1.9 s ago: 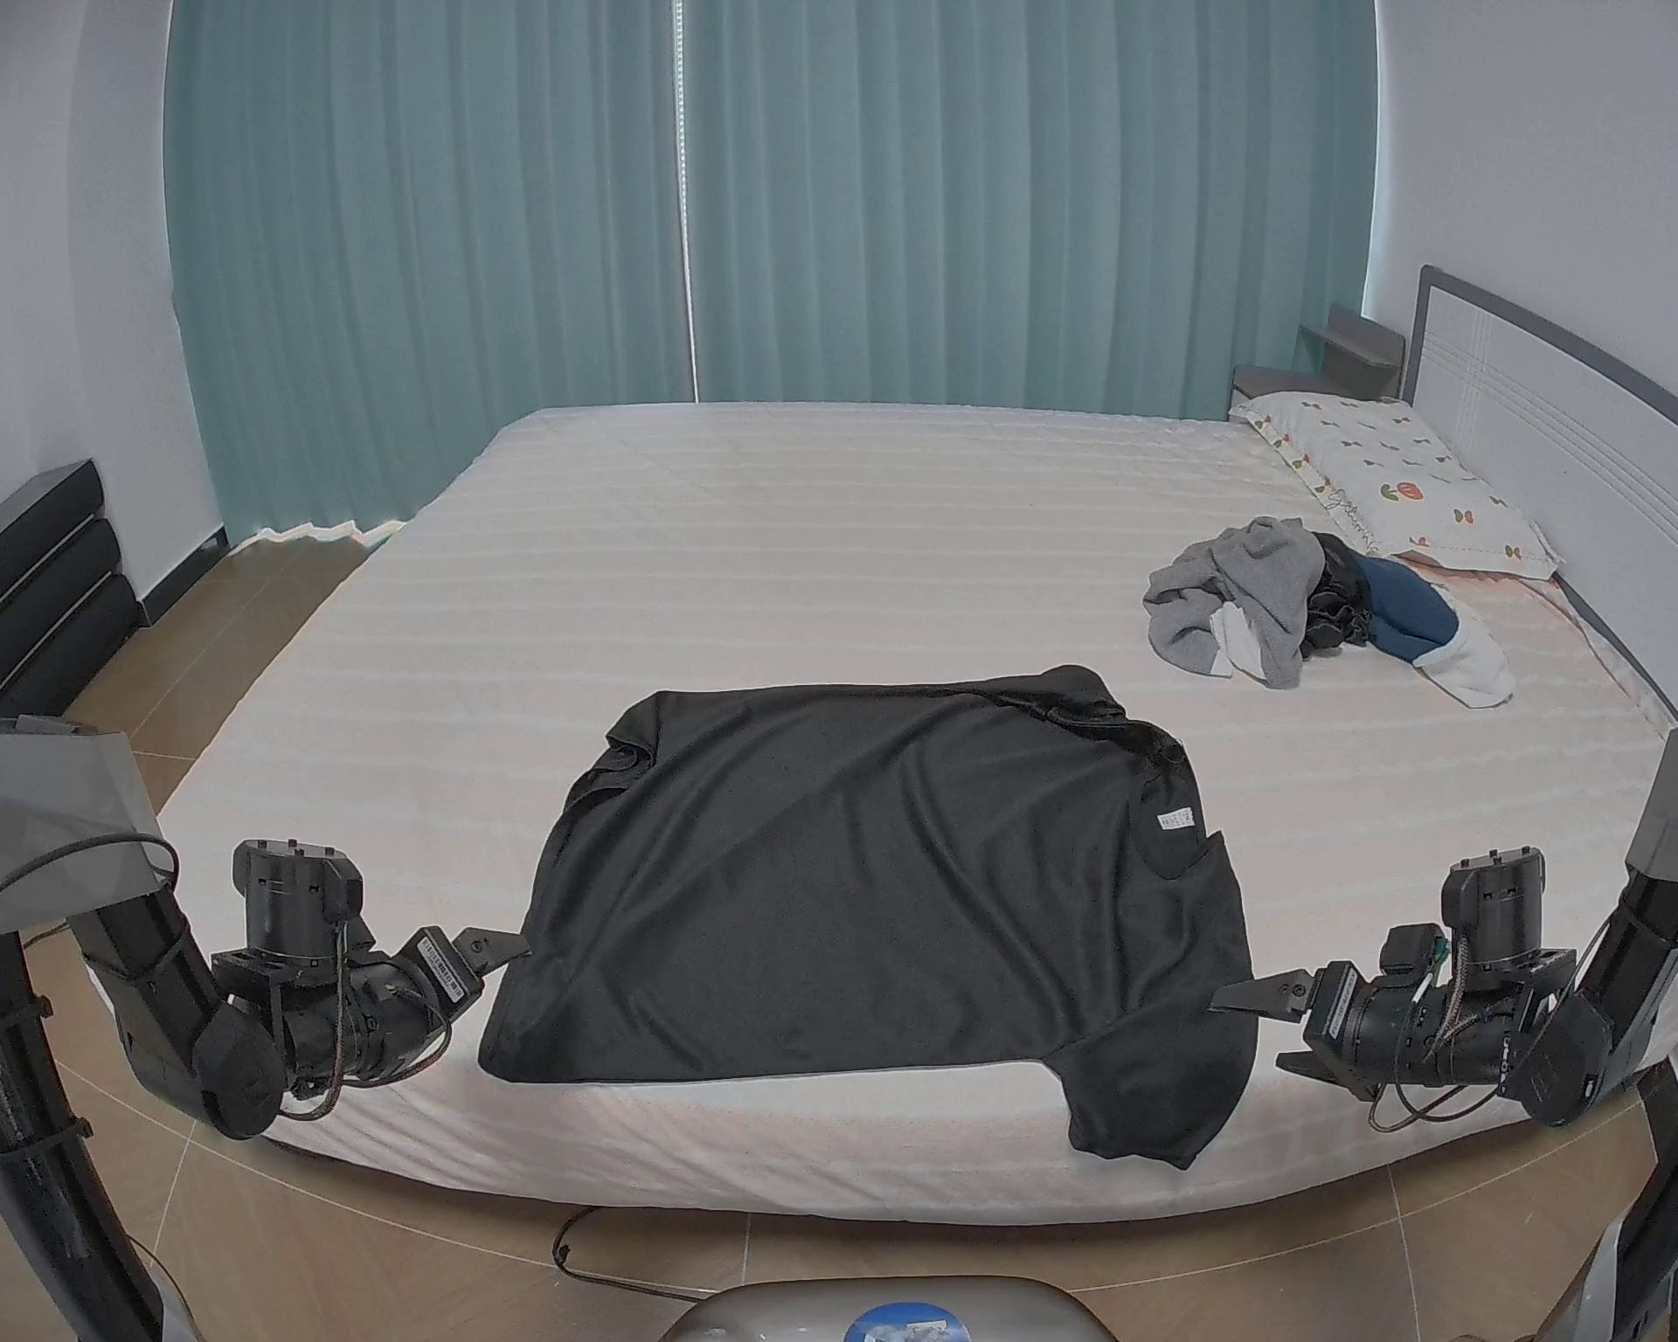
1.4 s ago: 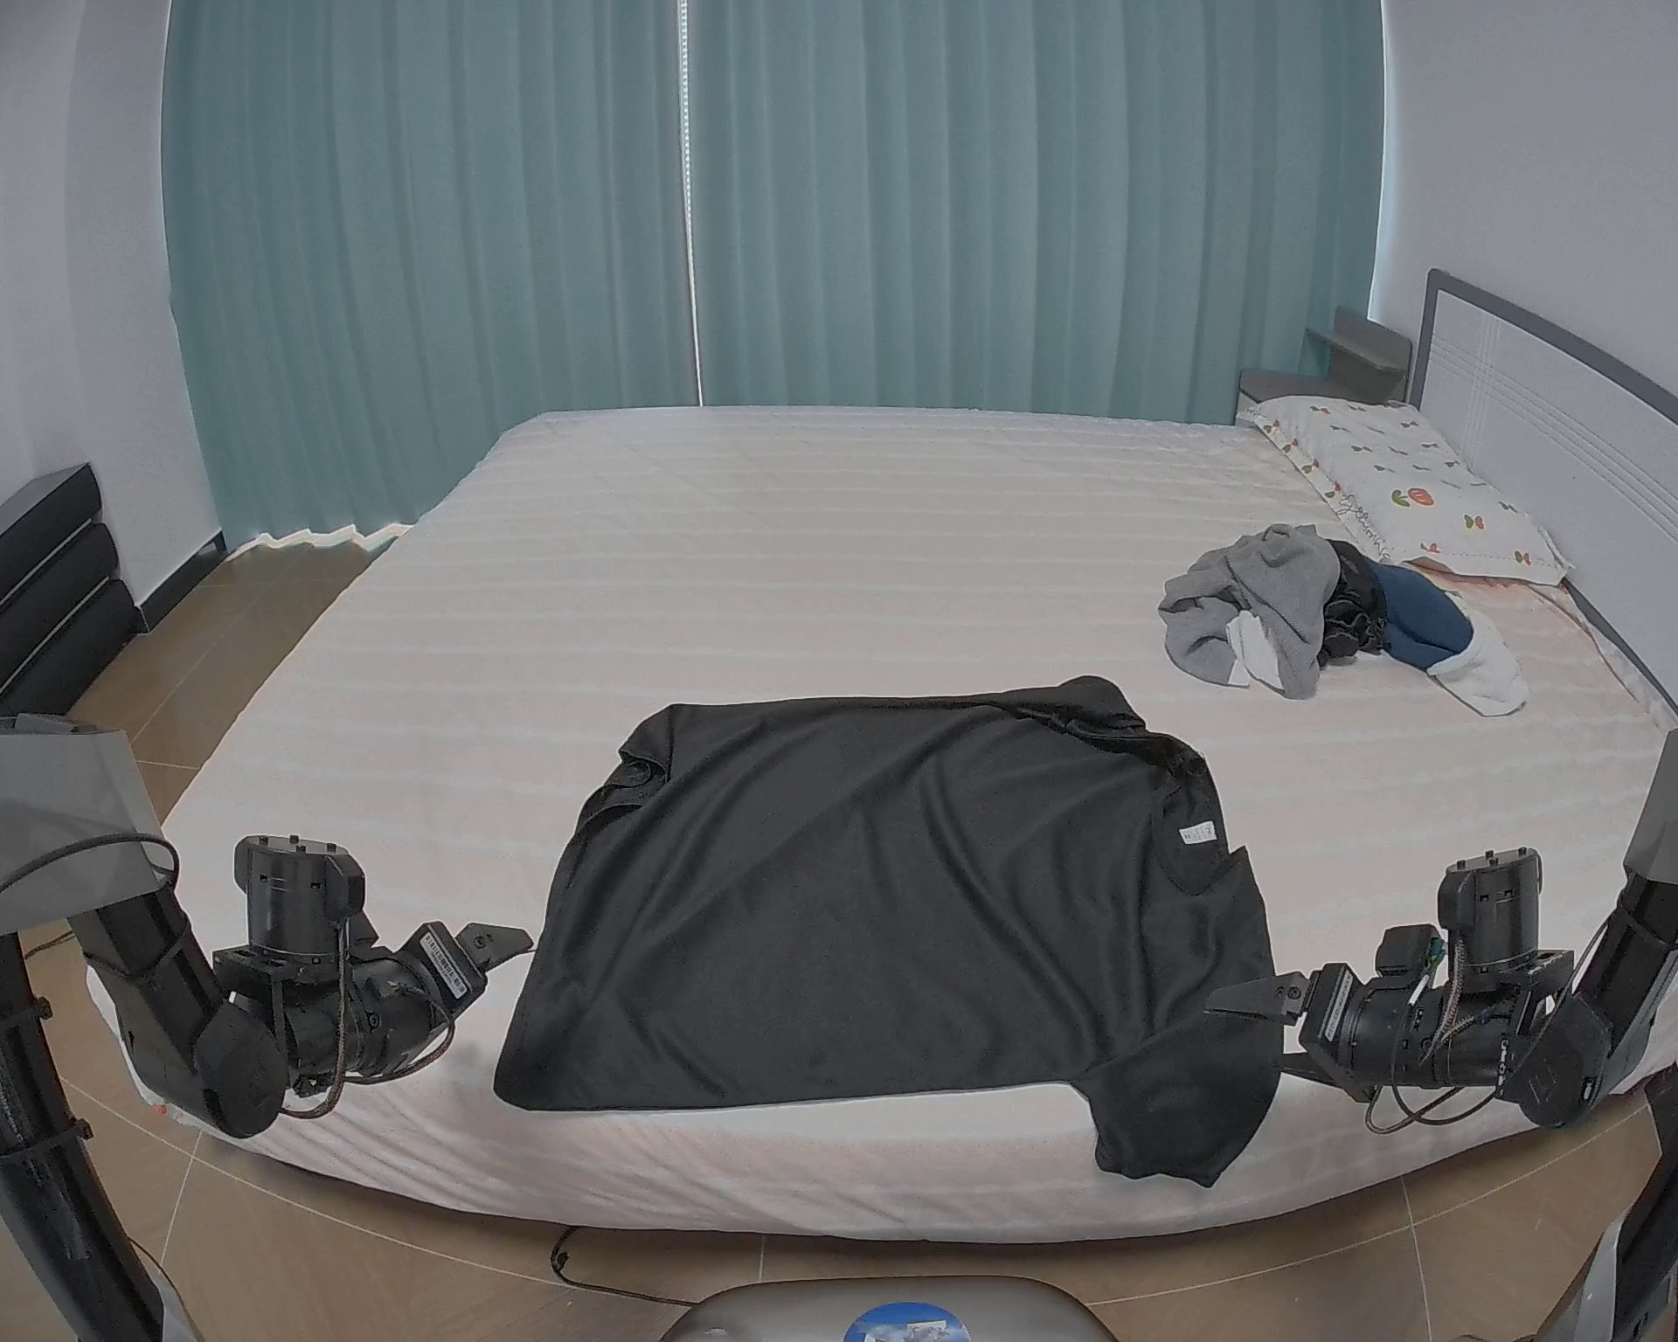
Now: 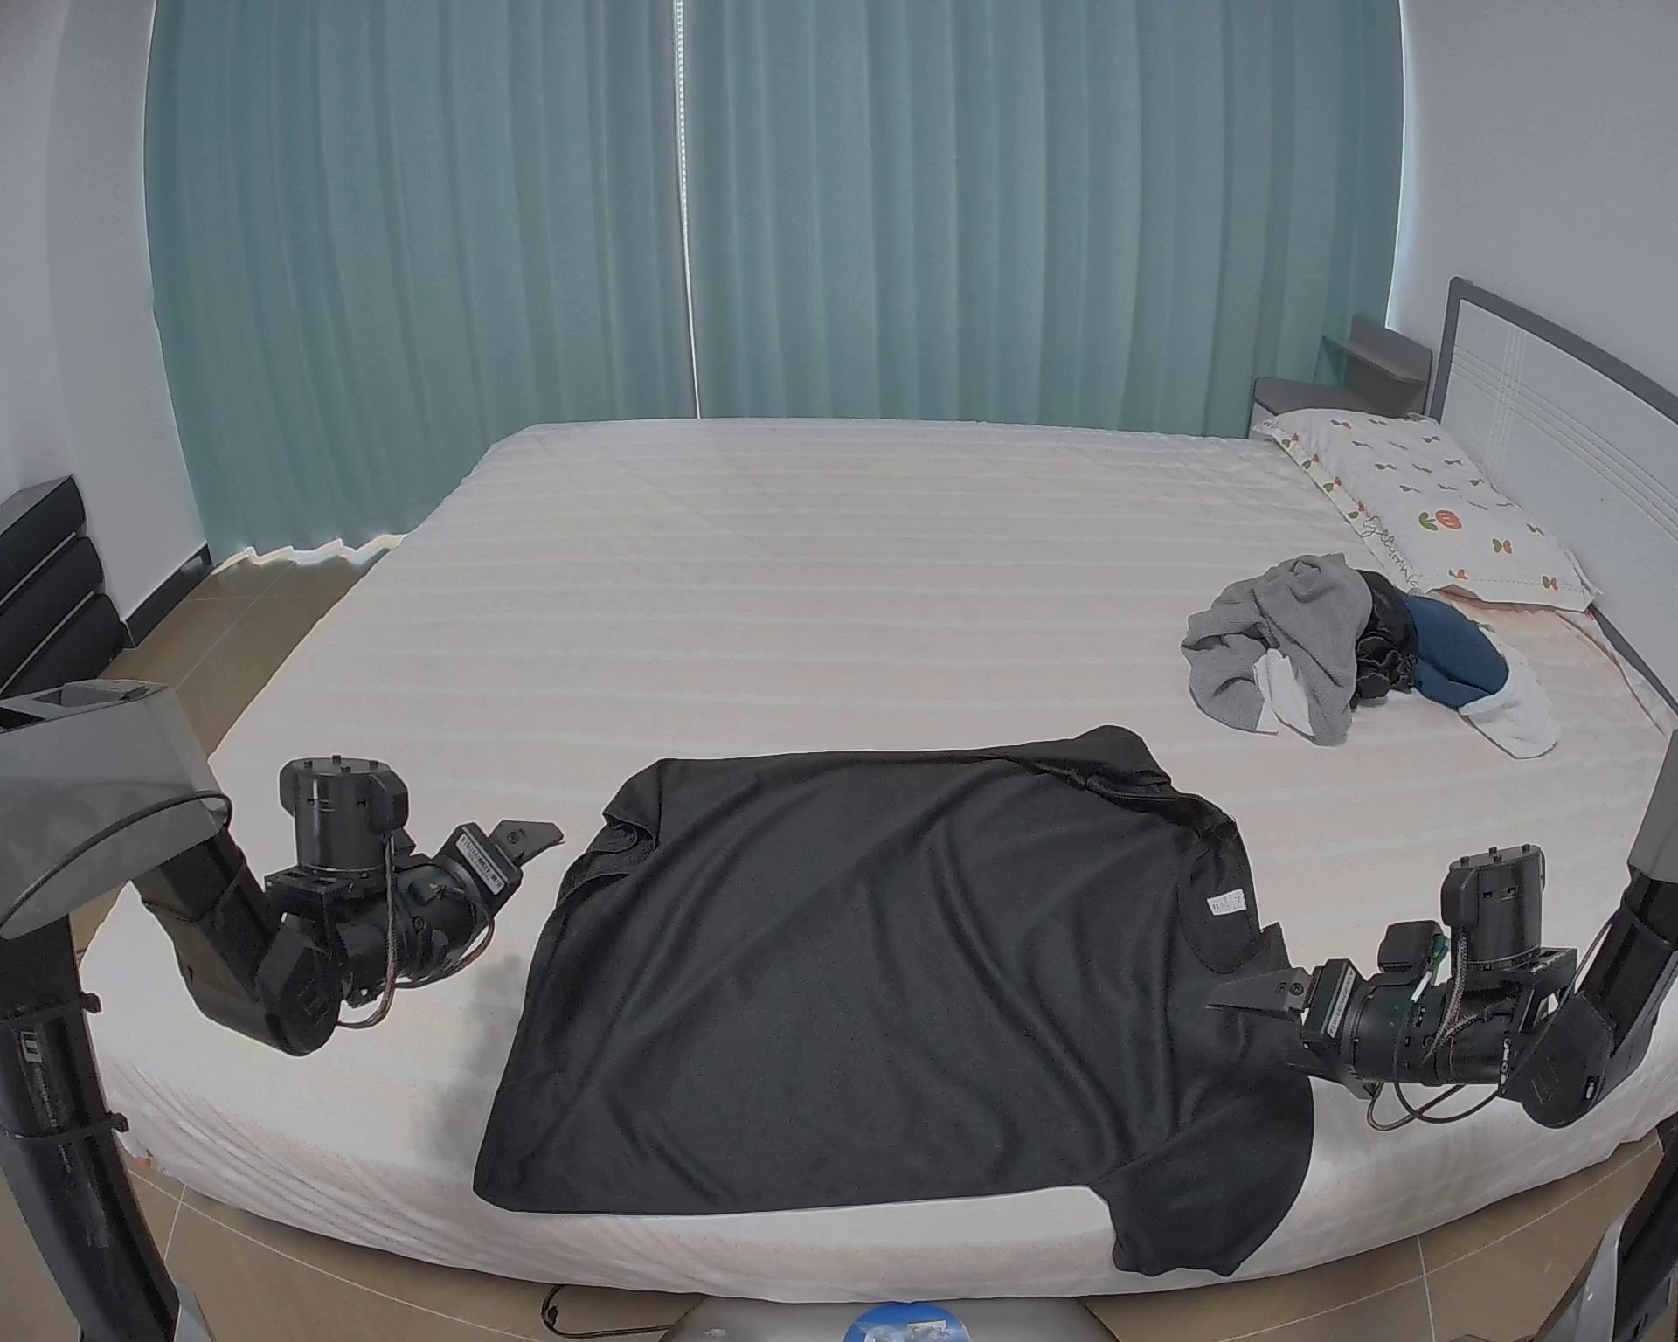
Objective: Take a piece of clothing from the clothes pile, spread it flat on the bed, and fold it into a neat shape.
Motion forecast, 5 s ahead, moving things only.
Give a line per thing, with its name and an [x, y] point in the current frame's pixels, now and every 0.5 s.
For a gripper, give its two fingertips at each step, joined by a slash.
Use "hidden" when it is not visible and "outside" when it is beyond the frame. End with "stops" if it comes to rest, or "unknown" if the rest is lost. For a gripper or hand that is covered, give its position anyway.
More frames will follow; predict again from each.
robot's left gripper: [496, 903]/[564, 824] [568, 796]/[633, 722] [590, 821]/[658, 757] [616, 793]/[629, 781] [580, 739]/[583, 736] [582, 790]/[609, 760] [605, 827]/[668, 766] [622, 776]/[625, 773] [590, 727]/[593, 724] [569, 719]/[572, 716] [543, 758]/[596, 703]

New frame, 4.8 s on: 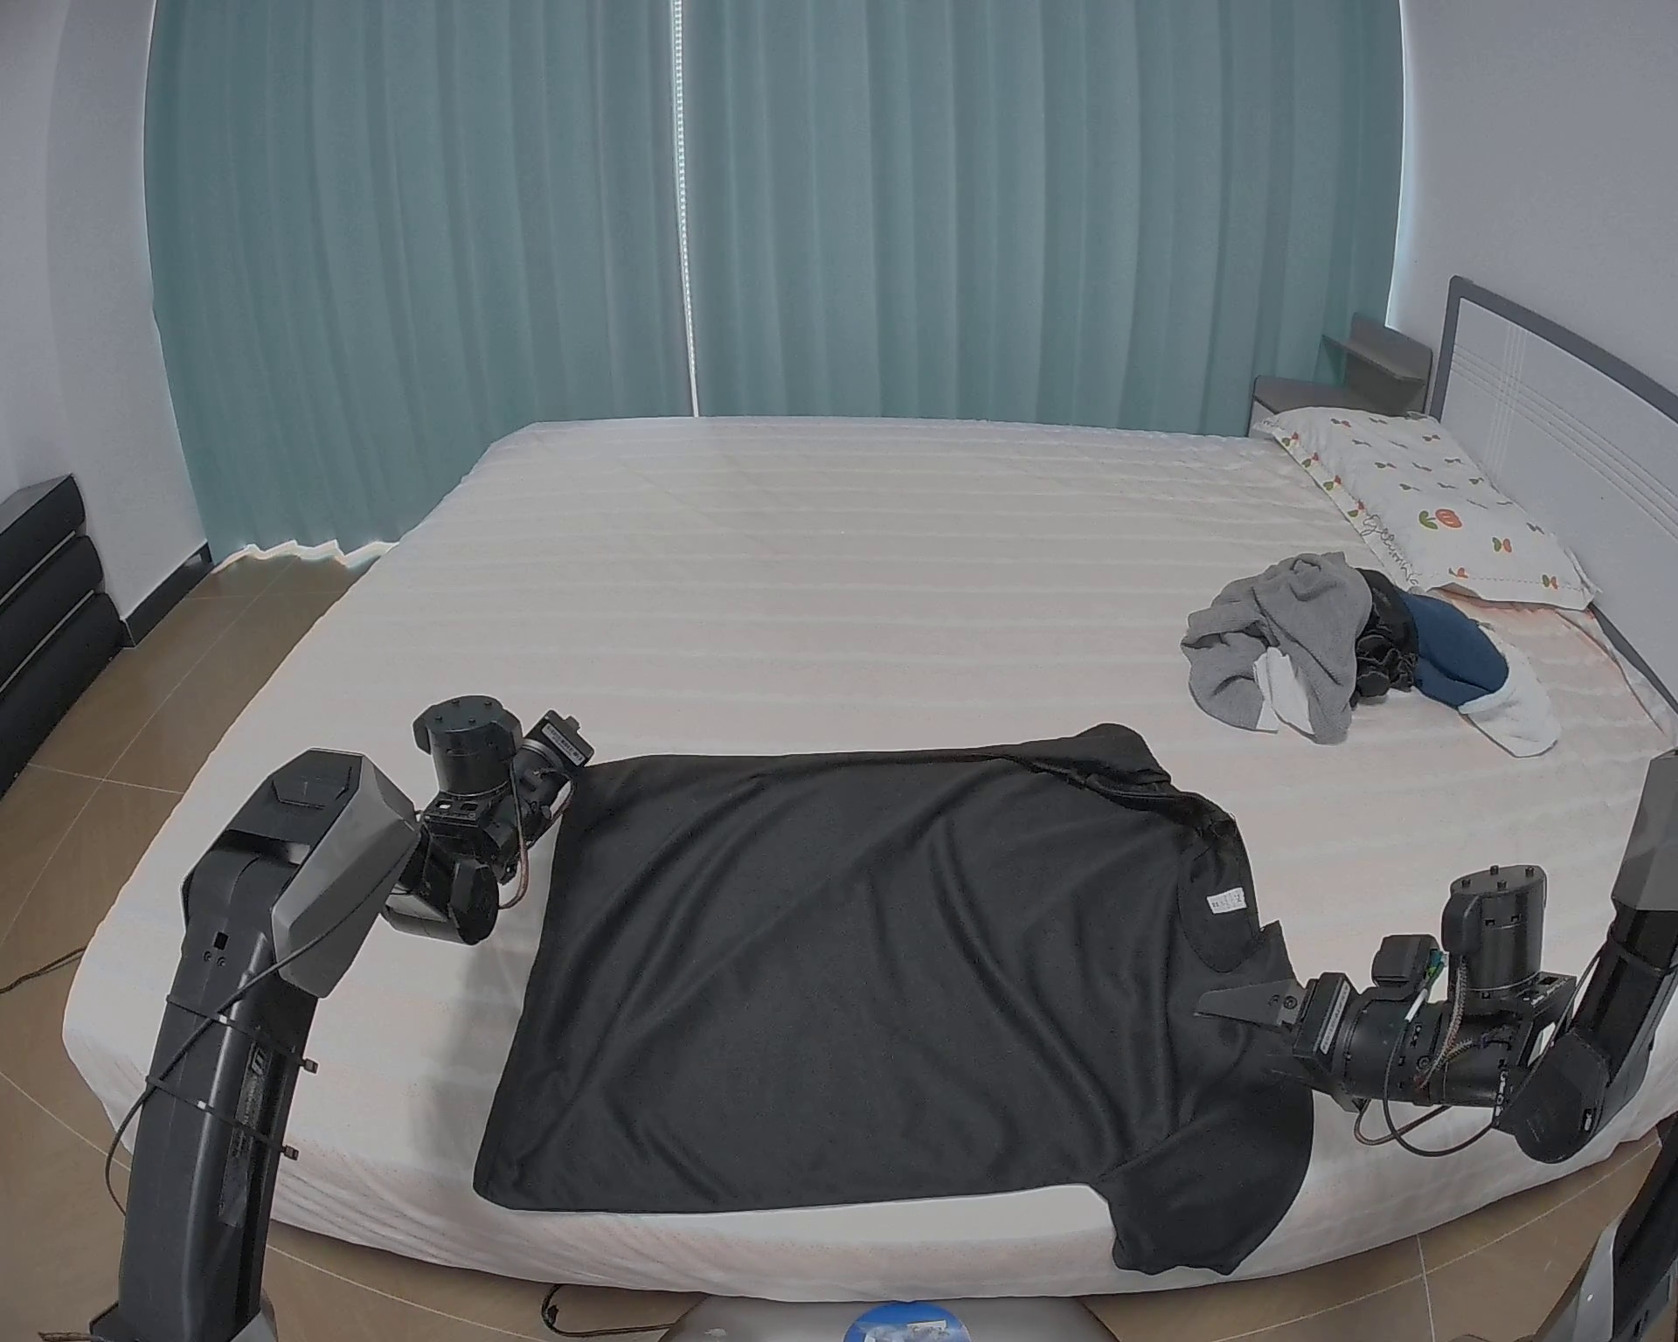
robot's left gripper: [560, 737]/[575, 721] [557, 769]/[614, 707] [560, 779]/[621, 722] [579, 773]/[606, 749] [558, 724]/[562, 721] [557, 727]/[561, 723] [519, 755]/[567, 684] [494, 817]/[538, 734] [499, 871]/[532, 779] [504, 896]/[537, 804] [507, 900]/[540, 808]
robot's right gripper: [1206, 993]/[1265, 1050] [1207, 993]/[1264, 1053] [1205, 998]/[1263, 1058] [1199, 1004]/[1257, 1063] [1198, 1005]/[1256, 1064] [1200, 1002]/[1258, 1061] [1211, 958]/[1265, 1020] [1186, 856]/[1243, 925] [1128, 745]/[1201, 808] [1108, 763]/[1187, 813] [1127, 737]/[1202, 790]

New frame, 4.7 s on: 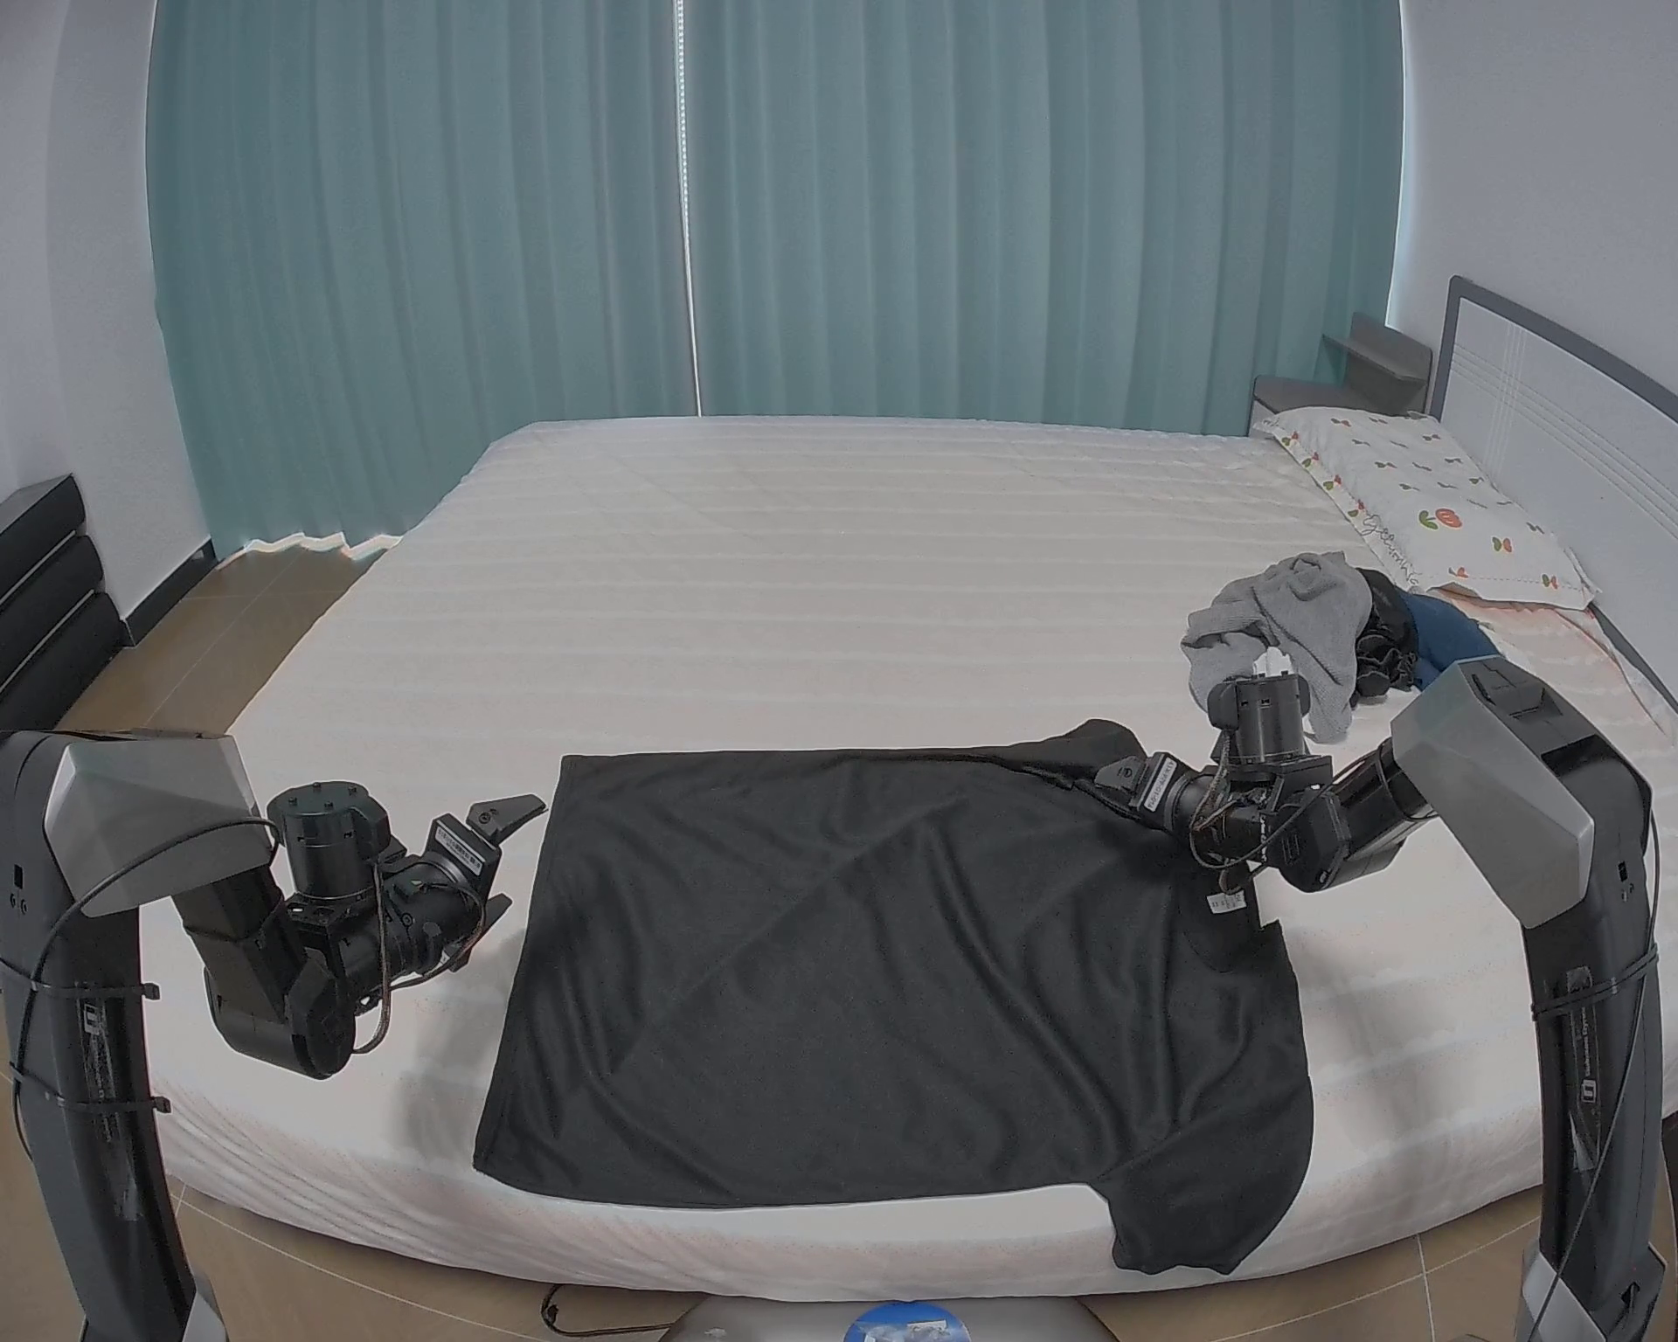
black T-shirt: [907, 983] [907, 983] [907, 983] [910, 980] [910, 980] [908, 969] [907, 949] [907, 899] [873, 871] [854, 852] [852, 849]
robot's left gripper: [505, 898]/[538, 807] [508, 900]/[541, 809] [509, 904]/[545, 815] [511, 905]/[547, 816] [511, 905]/[547, 816] [509, 903]/[545, 814] [509, 918]/[550, 833] [502, 1001]/[557, 920] [526, 1013]/[589, 935] [456, 983]/[508, 898] [450, 978]/[499, 892]
robot's right gripper: [1106, 767]/[1184, 817] [1127, 713]/[1201, 770] [1073, 752]/[1151, 805] [1149, 731]/[1218, 786] [1202, 714]/[1265, 773] [1226, 803]/[1285, 861] [1282, 937]/[1333, 991] [1295, 995]/[1342, 1041] [1293, 1005]/[1341, 1051] [1271, 1012]/[1322, 1054] [1263, 1006]/[1316, 1045]

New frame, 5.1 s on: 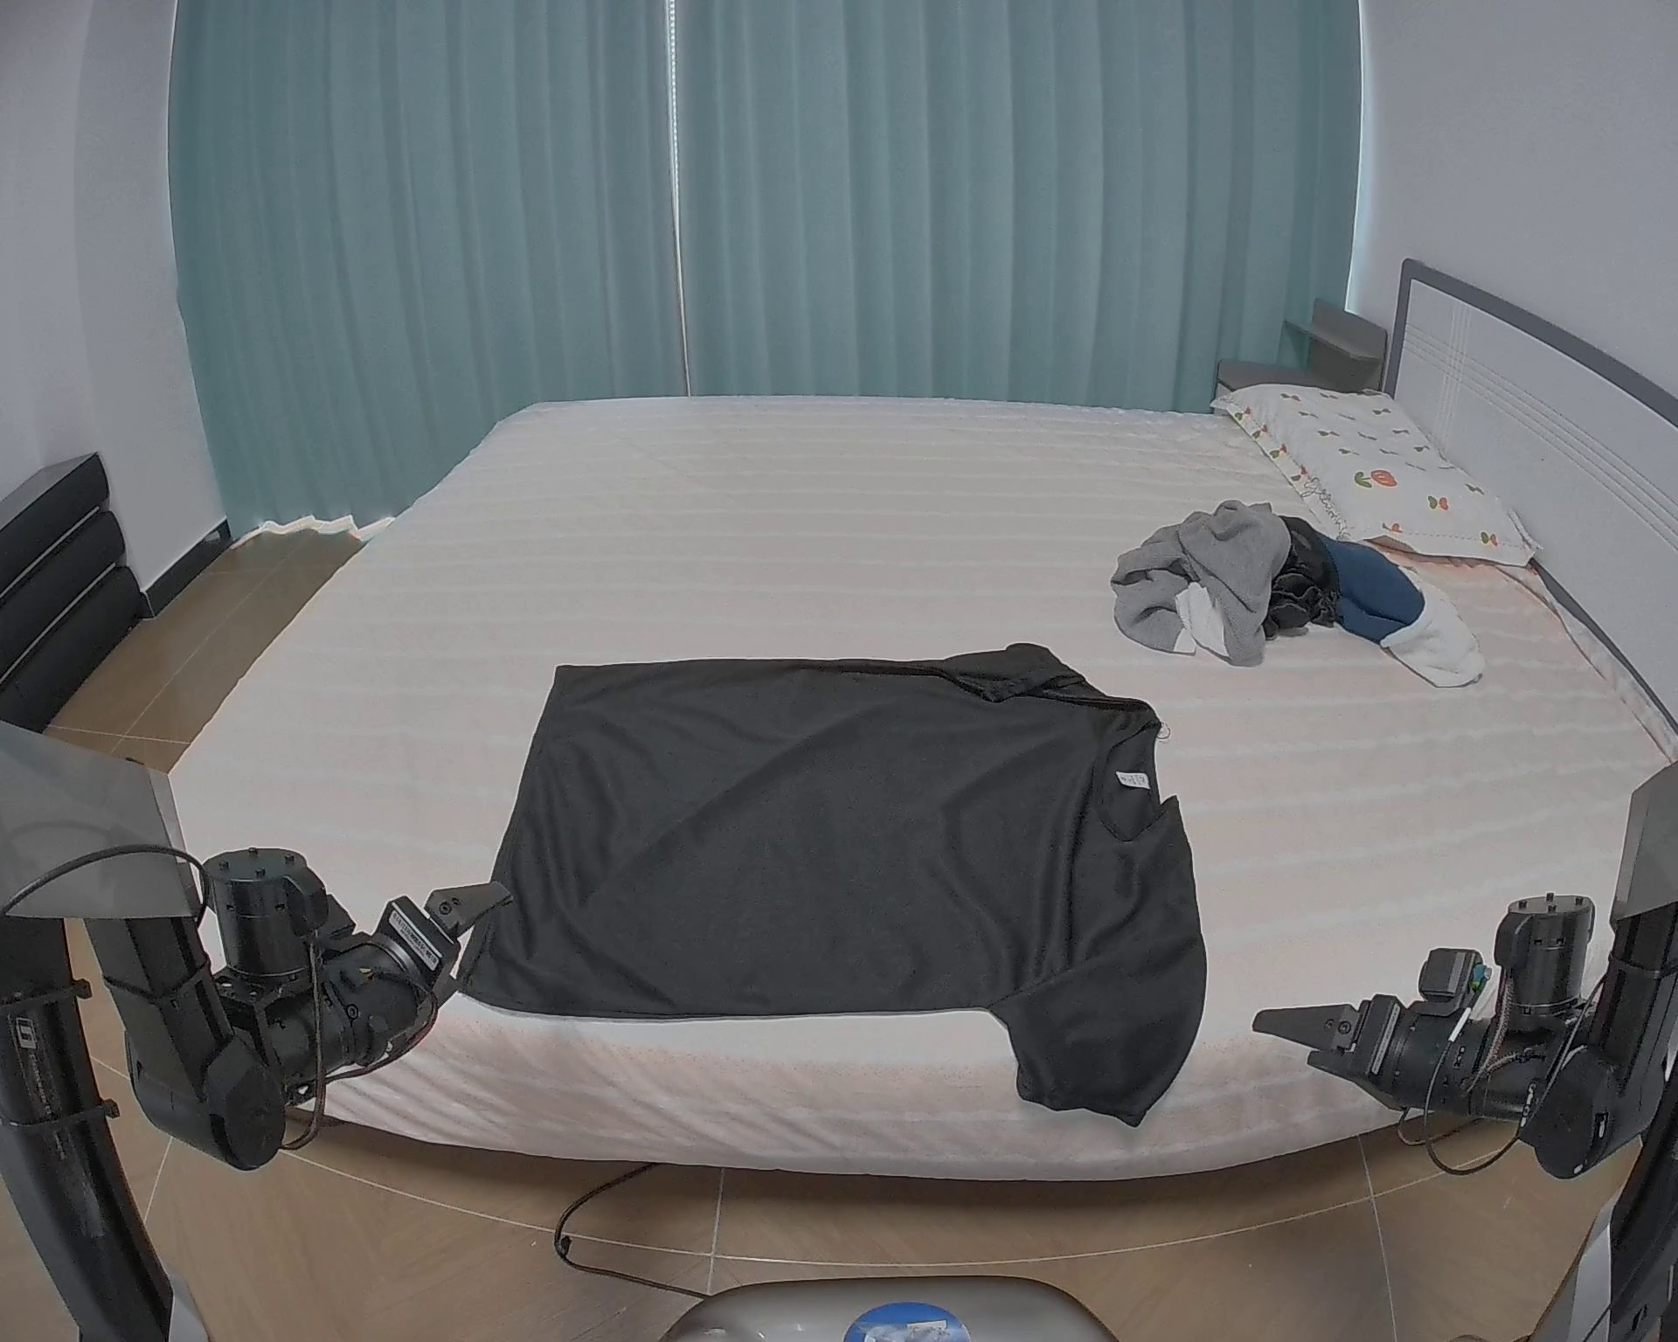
black T-shirt: [852, 849] [857, 886] [859, 890] stops
robot's left gripper: [456, 984]/[505, 898] [444, 1002]/[494, 919] [431, 1063]/[502, 1001] [437, 1043]/[513, 990] [463, 1021]/[467, 1018] [462, 1023]/[466, 1020] [461, 1029]/[466, 1025] [456, 1045]/[462, 1042] [455, 1053]/[460, 1050] [424, 1065]/[495, 1027] [405, 1041]/[480, 982]
robot's right gripper: [1260, 1011]/[1313, 1048] [1252, 1026]/[1305, 1062] [1250, 1036]/[1304, 1072] [1235, 1029]/[1291, 1061] [1158, 1032]/[1229, 1055] [1153, 1031]/[1207, 1048] [1218, 1067]/[1222, 1068] [1222, 1115]/[1225, 1115] [1226, 1114]/[1232, 1115] [1192, 1049]/[1251, 1091] [1211, 1013]/[1258, 1071]

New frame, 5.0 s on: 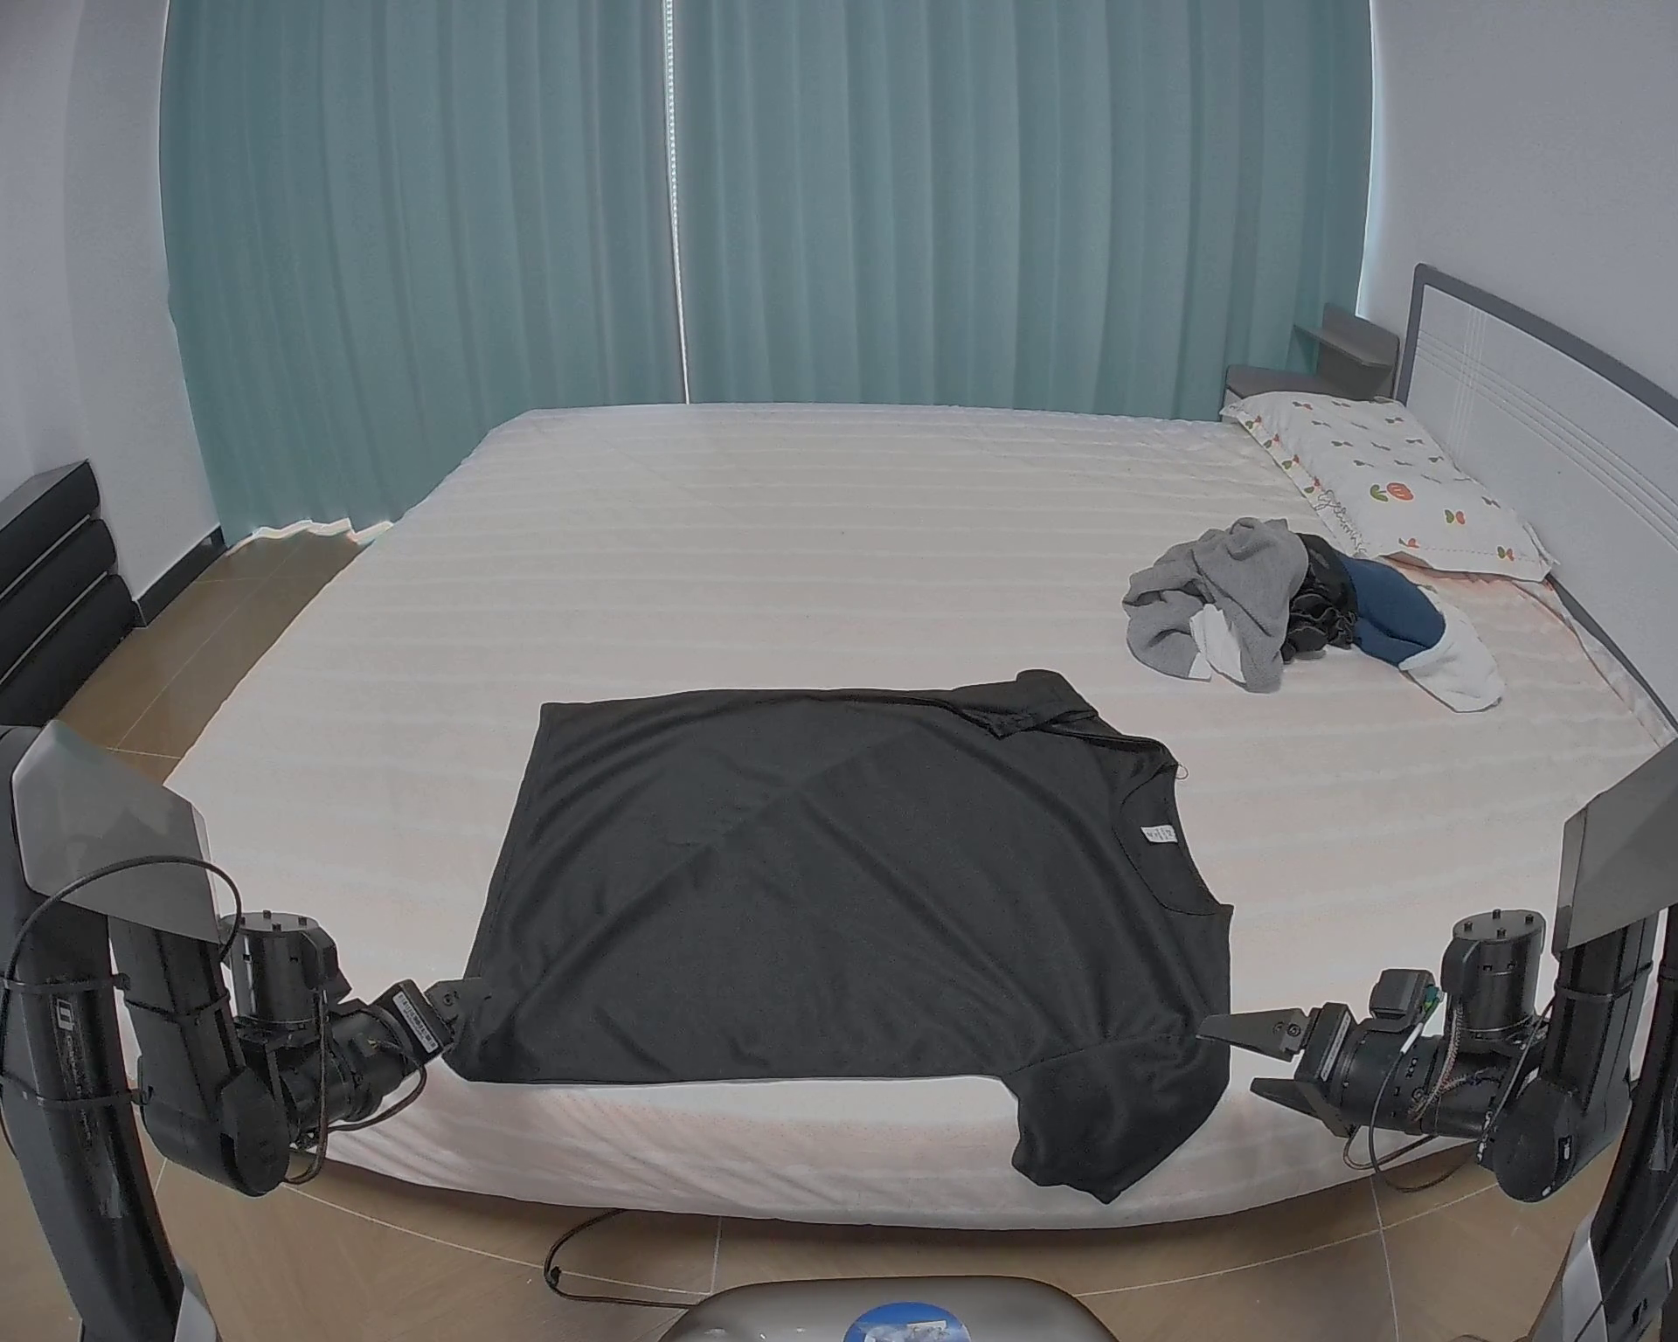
black T-shirt: [865, 899] [884, 902] [901, 940] [919, 978] stops
robot's left gripper: [405, 1041]/[480, 982] [399, 1030]/[470, 968] [403, 1024]/[476, 966] [404, 1025]/[478, 966] [416, 1027]/[488, 966] [428, 1033]/[496, 966] [442, 1044]/[503, 971] stops
robot's right gripper: [1211, 1013]/[1258, 1071] [1214, 1007]/[1261, 1067] [1211, 999]/[1257, 1058] [1205, 978]/[1251, 1036] [1158, 852]/[1212, 916] [1104, 734]/[1170, 802] [1067, 738]/[1137, 798] [1066, 724]/[1131, 781] [1116, 648]/[1169, 702] [1167, 655]/[1219, 712] [1128, 667]/[1182, 730]

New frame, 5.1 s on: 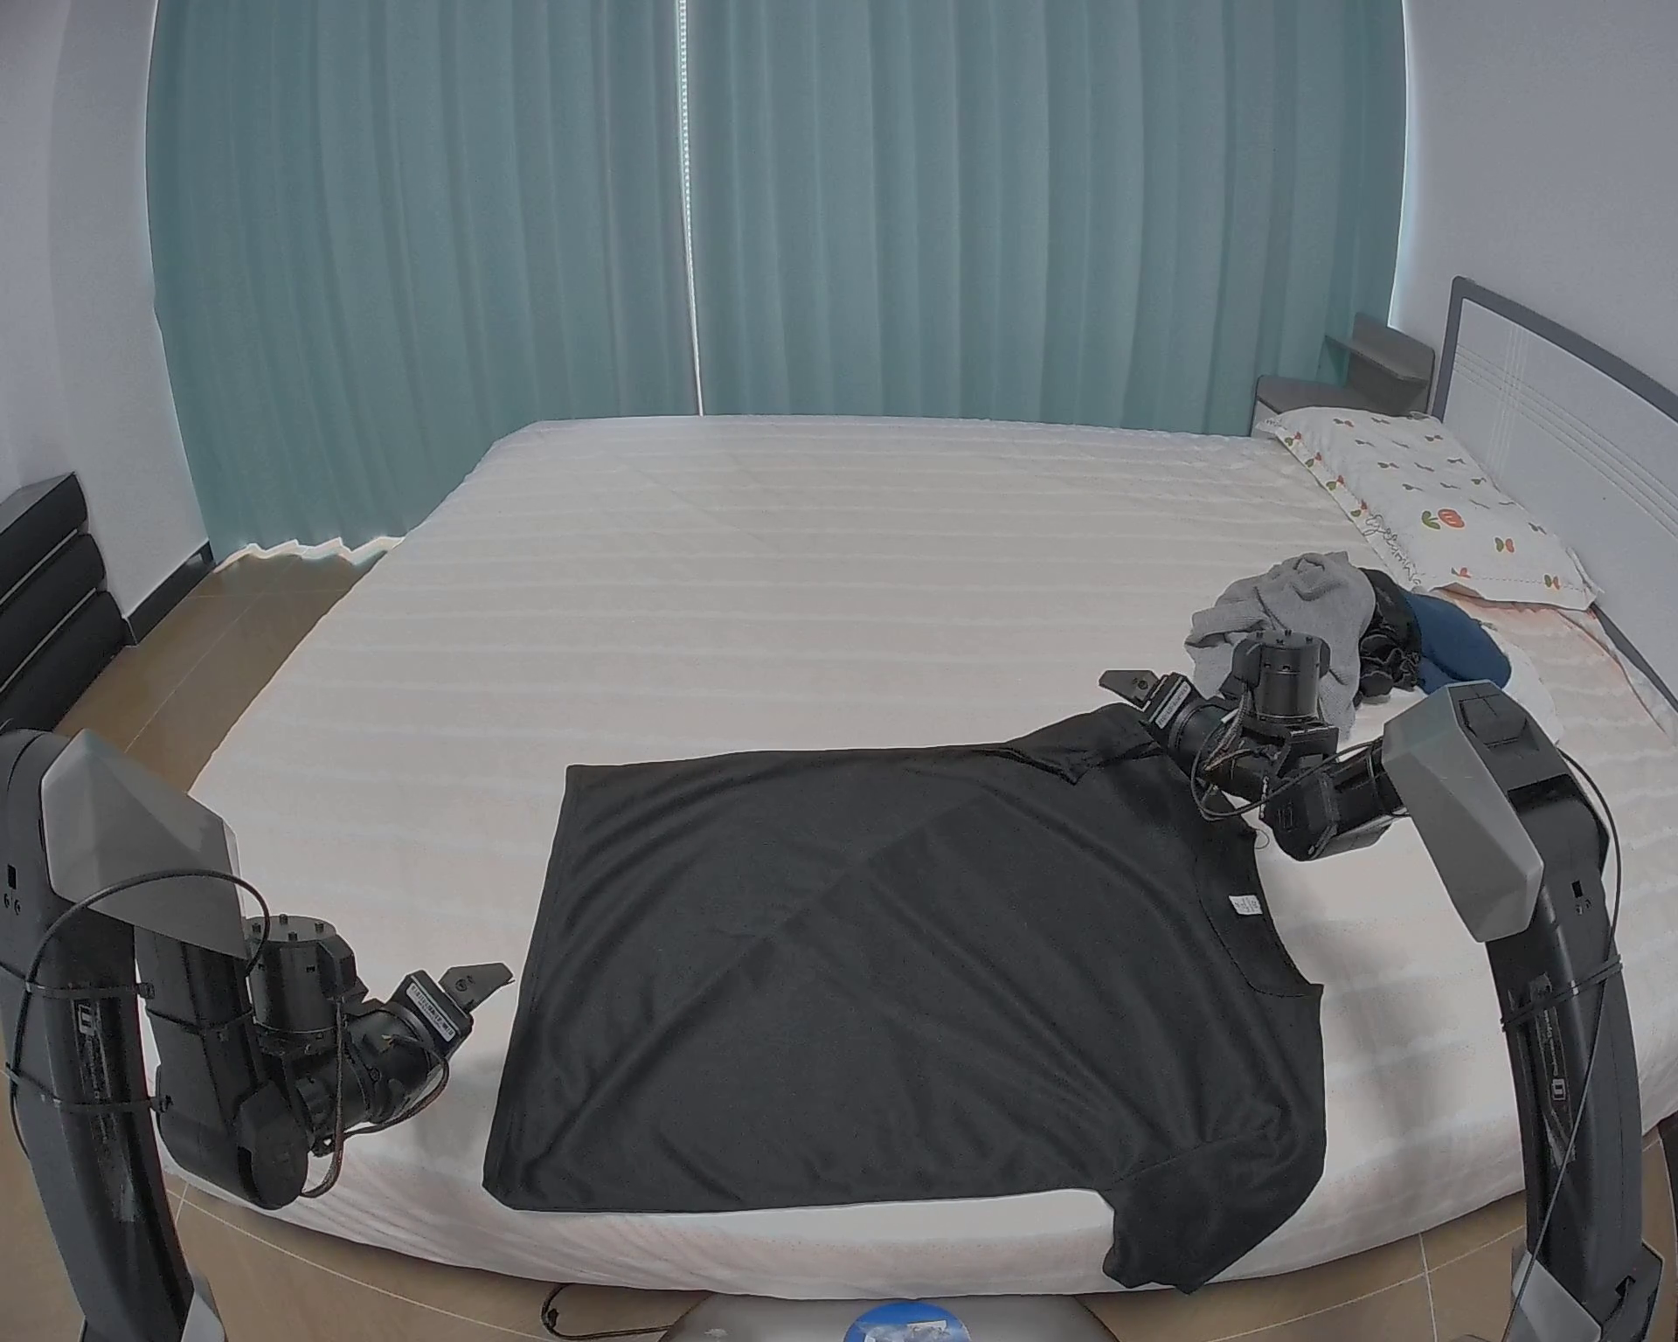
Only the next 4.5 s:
black T-shirt: [926, 983] [926, 983] [925, 960] [918, 908] [907, 899] [884, 907] stops
robot's left gripper: [444, 1047]/[504, 974] [441, 1050]/[502, 977] [448, 1070]/[513, 999] [466, 1090]/[537, 1023] [480, 1089]/[552, 1023] [447, 1072]/[530, 1025] [440, 1084]/[523, 1043] [480, 1074]/[517, 1058] [473, 1032]/[478, 1030] [469, 1039]/[474, 1036]
robot's right gripper: [1124, 670]/[1179, 732] [1143, 758]/[1201, 823] [1196, 904]/[1257, 962] [1226, 979]/[1280, 1031] [1224, 1006]/[1279, 1056] [1226, 1008]/[1282, 1058] [1226, 1011]/[1281, 1061] [1226, 1011]/[1283, 1060] [1223, 1019]/[1283, 1062] [1220, 1040]/[1288, 1073]

